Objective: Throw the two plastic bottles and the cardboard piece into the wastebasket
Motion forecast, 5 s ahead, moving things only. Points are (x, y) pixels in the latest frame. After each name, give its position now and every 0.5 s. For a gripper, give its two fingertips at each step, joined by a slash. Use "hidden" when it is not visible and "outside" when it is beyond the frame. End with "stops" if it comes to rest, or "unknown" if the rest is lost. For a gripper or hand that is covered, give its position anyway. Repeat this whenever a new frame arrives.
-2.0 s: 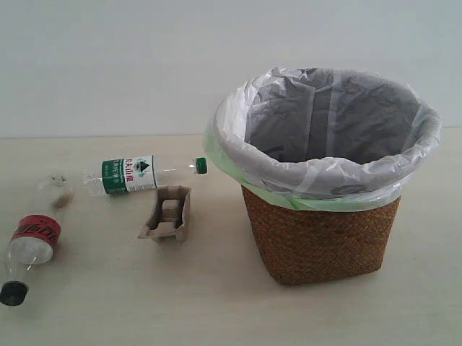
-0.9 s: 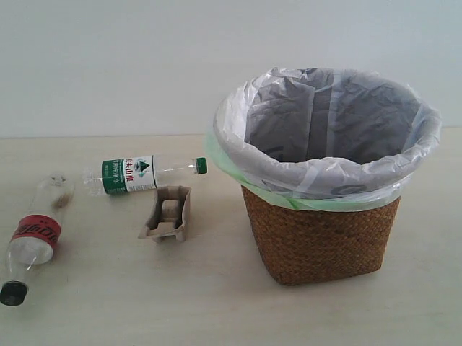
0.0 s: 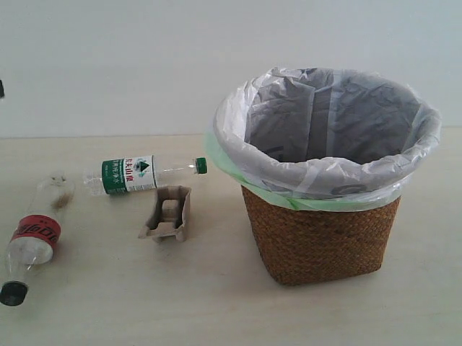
robot's left gripper: outside outside/(48, 172) (4, 227)/(67, 221) (21, 228)/(57, 225) outside/(11, 76) (31, 74)/(68, 76) outside (138, 76)/(182, 106) (120, 127)/(123, 129) (80, 162)/(82, 164) outside

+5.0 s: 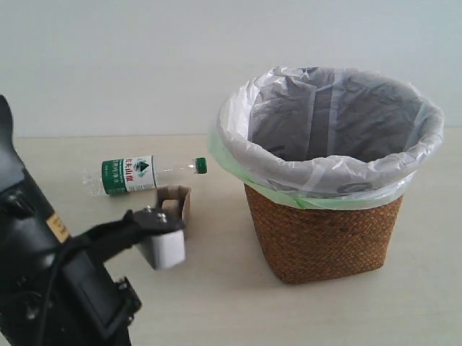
clear cola bottle with red label: hidden hidden hidden (184, 344) (69, 180) (20, 94) (155, 123) (283, 151) (321, 173) (304, 178) (306, 178)
robot's left gripper: outside outside outside (205, 329)/outside (92, 131)/(130, 168) outside/(26, 32) outside outside (130, 13)/(192, 52) (62, 76)/(128, 115) (99, 151)/(144, 174)

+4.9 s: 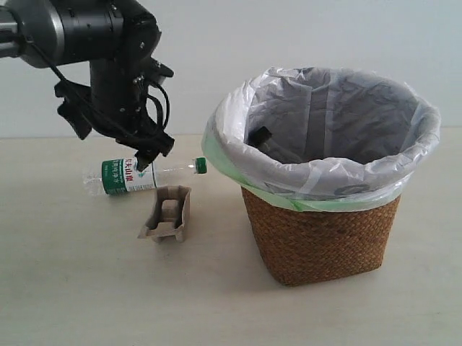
brown cardboard piece: (167, 214) (167, 214) (167, 214) (161, 216) (151, 205) (69, 123) (26, 74) (166, 113) (307, 152) (336, 161) (336, 161)
robot's left gripper: (87, 135)/(141, 164) (137, 188)/(166, 194) (137, 188)/(192, 193) (155, 209)/(199, 213) (158, 210)/(177, 212) (74, 109)/(97, 119) (33, 53)/(60, 64) outside (222, 2)/(280, 19) (122, 48)/(164, 100) (128, 138)/(158, 180)

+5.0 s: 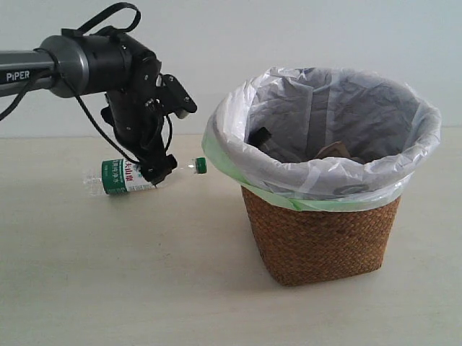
clear water bottle with green label: (142, 174) (142, 174) (141, 176) (131, 167) (81, 114) (39, 72) (62, 71) (164, 108) (266, 145) (286, 153) (286, 153)
robot's left gripper: (128, 138)/(158, 180) (142, 148)/(167, 188) (137, 160)/(161, 196) (139, 178)/(152, 199) (110, 122)/(133, 140) (4, 47)/(41, 70) (24, 60)/(62, 78) outside (182, 15)/(241, 43) outside outside

